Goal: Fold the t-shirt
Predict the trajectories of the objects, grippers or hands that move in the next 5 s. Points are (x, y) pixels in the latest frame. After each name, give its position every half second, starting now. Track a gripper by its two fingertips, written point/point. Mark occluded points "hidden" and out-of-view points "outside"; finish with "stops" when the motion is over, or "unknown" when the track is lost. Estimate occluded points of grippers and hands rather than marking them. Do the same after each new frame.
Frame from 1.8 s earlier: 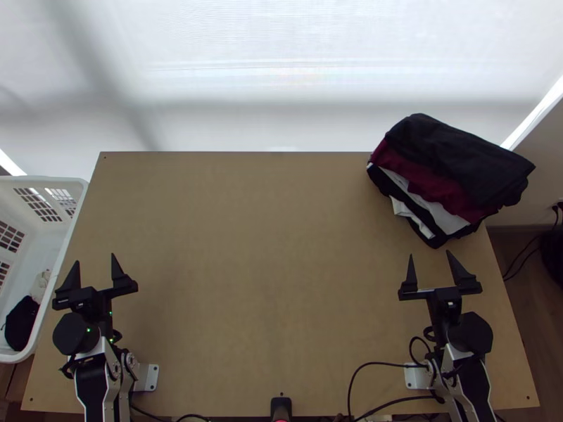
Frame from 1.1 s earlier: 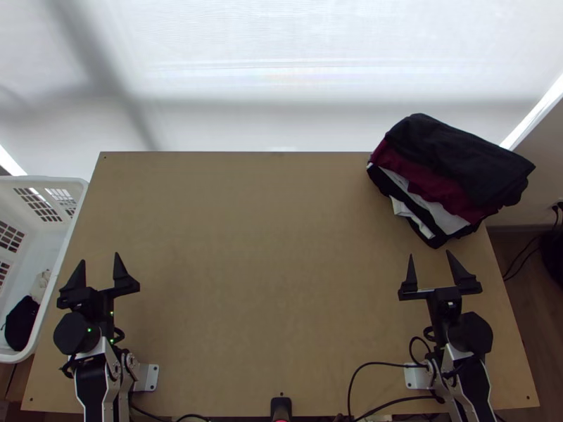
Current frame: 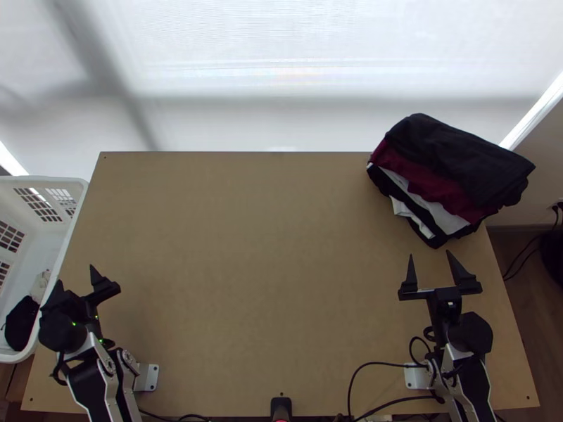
robot's left gripper: (77, 271)/(77, 271) (30, 254)/(30, 254) (3, 268)/(3, 268) (6, 275)/(6, 275) (43, 291)/(43, 291) (49, 291)/(49, 291) (54, 279)/(54, 279) (48, 275)/(48, 275) (42, 260)/(42, 260) (60, 284)/(60, 284) (54, 281)/(54, 281)

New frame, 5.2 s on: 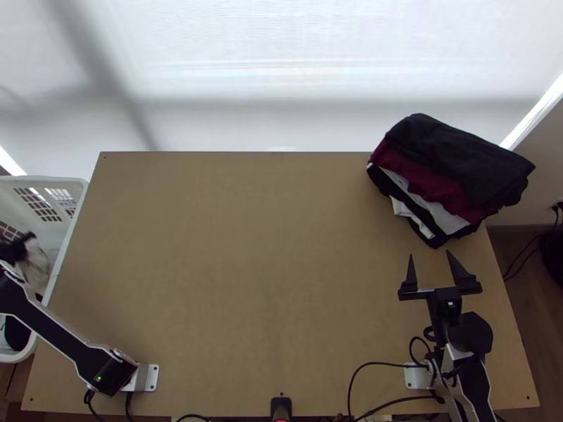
beige t-shirt: (35, 270) (82, 231) (128, 192) (191, 186) (247, 228) (262, 247) stops
robot's left gripper: (25, 252)/(25, 252) outside (42, 92)/(42, 92) (205, 157)/(205, 157) (286, 220)/(286, 220) (295, 205)/(295, 205) (201, 188)/(201, 188) (165, 181)/(165, 181) (171, 201)/(171, 201) (174, 208)/(174, 208) (181, 209)/(181, 209)

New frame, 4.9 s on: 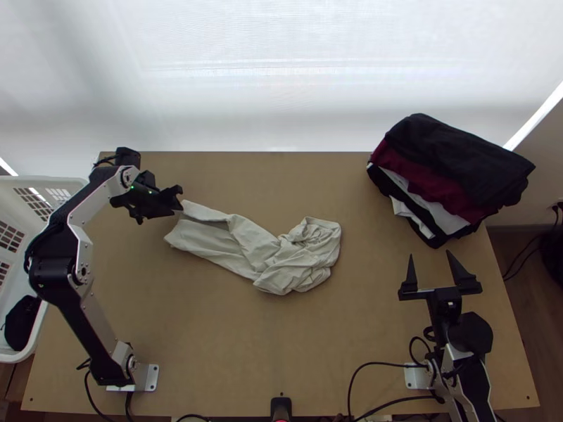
robot's left gripper: (179, 210)/(179, 210) (182, 206)/(182, 206) (171, 183)/(171, 183) (158, 190)/(184, 177) (151, 194)/(179, 181) (149, 194)/(177, 180) (159, 188)/(188, 176) (160, 187)/(189, 175) (162, 186)/(186, 176) (169, 181)/(174, 179) (156, 185)/(185, 172)
robot's right gripper: (429, 251)/(429, 251) (429, 251)/(429, 251) (429, 251)/(429, 251) (429, 251)/(429, 251) (420, 252)/(420, 252) (417, 253)/(417, 253) (383, 238)/(383, 238) (336, 262)/(336, 262) (331, 261)/(331, 261) (322, 263)/(322, 263) (318, 265)/(318, 265)

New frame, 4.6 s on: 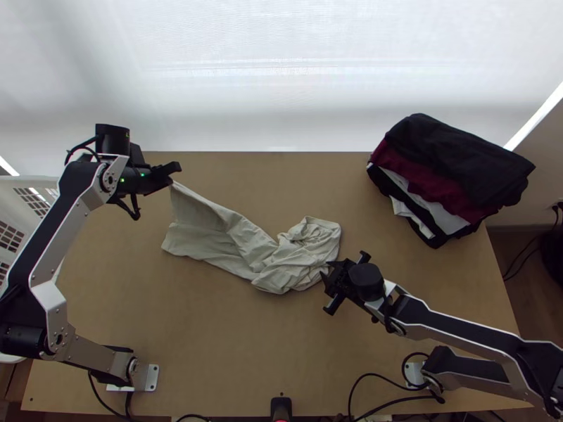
beige t-shirt: (255, 244) (255, 243) (255, 243) (255, 242) (255, 241) (255, 241) (252, 228) (244, 195) (242, 185) (224, 168) (240, 195)
robot's left gripper: (160, 185)/(184, 174) (156, 185)/(185, 172) (156, 183)/(185, 170) (155, 183)/(184, 169) (158, 182)/(181, 171) (155, 182)/(184, 168) (152, 178)/(181, 164) (123, 136)/(148, 121) (86, 130)/(118, 109) outside/(18, 75) outside
robot's right gripper: (322, 265)/(322, 265) (317, 264)/(317, 264) (315, 261)/(315, 261) (317, 255)/(317, 255) (318, 250)/(318, 250) (318, 250)/(318, 250) (321, 243)/(321, 243) (335, 187)/(335, 187) (373, 152)/(373, 152) (431, 128)/(431, 128) (502, 172)/(502, 172)

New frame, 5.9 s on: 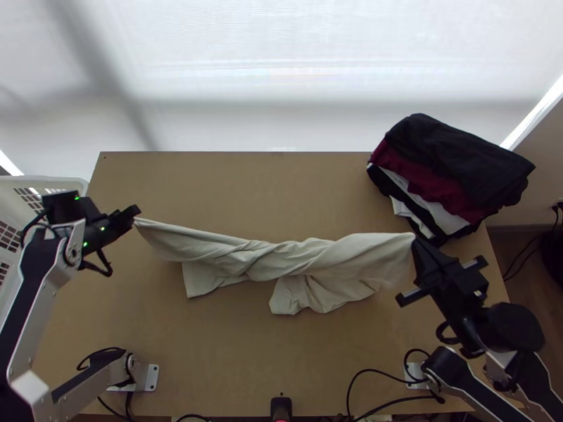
beige t-shirt: (286, 264) (279, 249) (273, 237) (273, 237) (273, 237) (273, 237) (273, 237) (277, 232) (267, 210) (259, 202) (262, 222)
robot's left gripper: (130, 218)/(134, 215) (144, 182)/(165, 161) (163, 161)/(163, 161) (154, 160)/(154, 160) (169, 246)/(169, 246) (168, 254)/(168, 254) (172, 261)/(172, 261) (157, 215)/(157, 215) (112, 156)/(112, 156) (69, 142)/(99, 119) (91, 195)/(120, 175)
robot's right gripper: (412, 233)/(412, 233) (380, 214)/(380, 214) (371, 201)/(371, 201) (368, 199)/(368, 199) (366, 198)/(366, 198) (366, 196)/(366, 196) (366, 196)/(366, 196) (374, 192)/(374, 192) (387, 172)/(387, 172) (387, 149)/(387, 149) (388, 187)/(388, 187)

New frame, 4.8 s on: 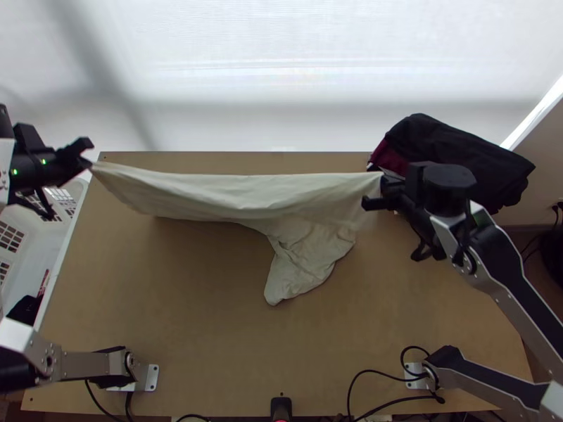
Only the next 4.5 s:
beige t-shirt: (259, 213) (267, 235) stops
robot's left gripper: (77, 176)/(108, 153) (124, 212)/(151, 195) (154, 200)/(178, 186) (156, 170)/(156, 170) (162, 210)/(162, 210) (163, 217)/(163, 217) (163, 218)/(163, 218) stops
robot's right gripper: (383, 174)/(383, 174) (383, 195)/(383, 195) (375, 187)/(375, 187) stops

